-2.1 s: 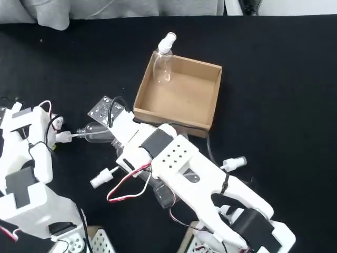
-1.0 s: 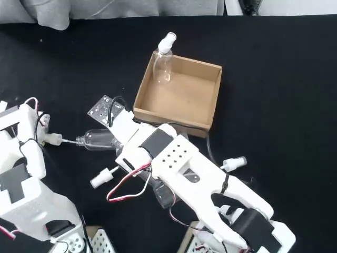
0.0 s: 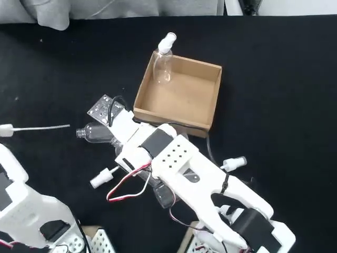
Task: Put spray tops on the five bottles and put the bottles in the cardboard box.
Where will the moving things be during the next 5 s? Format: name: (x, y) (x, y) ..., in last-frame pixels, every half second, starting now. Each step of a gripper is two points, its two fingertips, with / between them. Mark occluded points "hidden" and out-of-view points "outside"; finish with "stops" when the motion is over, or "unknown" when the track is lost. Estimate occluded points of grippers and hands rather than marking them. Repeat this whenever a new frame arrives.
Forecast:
white spray top with tube: (22, 129) (9, 124) (7, 117) (11, 116) (19, 114) (29, 115) (36, 116) (37, 117) (41, 117) (47, 116) (48, 115)
clear plastic bottle: (136, 162) (136, 162) (136, 162) (136, 162) (135, 160) (133, 157) (132, 154) (132, 154) (132, 154) (132, 153) (133, 152)
left gripper: outside outside outside outside outside outside (8, 105)/(5, 118) (10, 107)/(6, 120) (14, 107)/(11, 120) (20, 104)/(16, 118) (21, 104)/(17, 118)
right gripper: (127, 167)/(142, 151) (127, 167)/(142, 151) (127, 167)/(142, 151) (127, 167)/(142, 151) (126, 165)/(140, 149) (123, 161)/(138, 145) (122, 159)/(137, 143) (122, 159)/(137, 143) (121, 159)/(137, 142) (120, 159)/(136, 141) (121, 157)/(137, 139)

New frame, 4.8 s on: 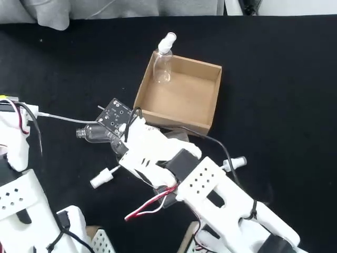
white spray top with tube: (48, 115) (50, 116) (56, 120) (61, 122) (68, 121) (80, 122) (87, 122) (97, 125) (105, 128) (109, 131) (112, 133)
left gripper: (21, 104)/(17, 118) (22, 104)/(19, 118) (30, 106)/(26, 119) (36, 107)/(32, 120) (44, 105)/(39, 118) (58, 103)/(52, 116) (66, 102)/(60, 115) (78, 104)/(71, 116) (88, 105)/(81, 118) (95, 108)/(87, 120) (102, 110)/(93, 122)
right gripper: (120, 160)/(136, 142) (123, 154)/(139, 136) (124, 156)/(140, 138) (124, 157)/(141, 140) stops

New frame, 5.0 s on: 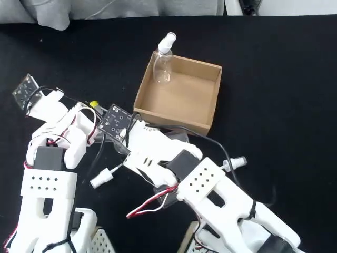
white spray top with tube: (112, 133) (112, 133) (112, 133) (113, 130) (122, 119) (126, 119) (126, 121) (131, 122) (130, 123) (134, 131) (130, 130)
clear plastic bottle: (134, 154) (134, 154) (134, 154) (132, 145) (139, 133) (143, 134) (142, 135) (141, 133) (139, 131) (138, 133) (136, 131)
left gripper: (102, 110)/(93, 122) (103, 96)/(87, 121) (98, 95)/(83, 120) (83, 92)/(71, 119) (73, 91)/(62, 119) (88, 92)/(75, 119) (107, 94)/(89, 117) (113, 101)/(92, 111) (122, 106)/(98, 111) (121, 107)/(98, 112) (107, 102)/(85, 111)
right gripper: (123, 159)/(139, 141) (123, 159)/(139, 141) (123, 159)/(139, 141) (117, 149)/(135, 130) (122, 137)/(141, 114) (124, 137)/(144, 113) (123, 138)/(143, 114) (124, 138)/(144, 114) (123, 139)/(144, 114) (122, 142)/(141, 120) (123, 142)/(141, 119)

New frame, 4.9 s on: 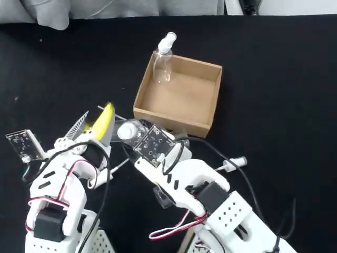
white spray top with tube: (130, 132) (133, 125) (142, 114) (151, 103) (155, 91) (154, 79) (154, 68) (160, 67) (160, 68) stops
clear plastic bottle: (135, 132) (138, 128) (145, 117) (153, 106) (156, 96) (155, 86) (155, 78) (160, 77) (161, 79) stops
left gripper: (111, 103)/(88, 111) (89, 99)/(69, 111) (83, 98)/(64, 112) (76, 98)/(58, 112) (73, 98)/(55, 113) stops
right gripper: (122, 142)/(141, 120) (126, 139)/(145, 115) (132, 126)/(153, 104) (139, 113)/(162, 93) (143, 101)/(166, 84) (142, 91)/(165, 78) (144, 81)/(166, 73) (148, 77)/(171, 73) (148, 77)/(171, 74) (148, 79)/(172, 75) (149, 80)/(172, 76)

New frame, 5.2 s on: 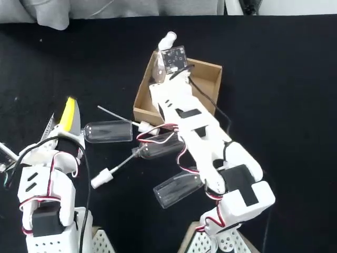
right gripper: (150, 81)/(172, 77) (150, 82)/(173, 77) (151, 83)/(178, 77) (153, 86)/(181, 79) (157, 95)/(184, 87) (161, 99)/(188, 92) (165, 106)/(192, 98) (171, 118)/(195, 106) (176, 132)/(198, 114) (163, 150)/(182, 128) (159, 158)/(174, 134)

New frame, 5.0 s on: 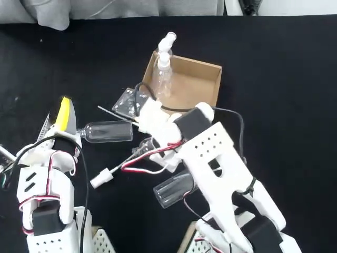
right gripper: (159, 158)/(174, 134) (156, 163)/(168, 137) (154, 166)/(162, 139) (154, 167)/(158, 139) (154, 168)/(154, 139) (151, 167)/(151, 139) (150, 167)/(149, 140) (149, 165)/(149, 142) (144, 162)/(153, 143) (143, 161)/(154, 143) (146, 163)/(151, 142)

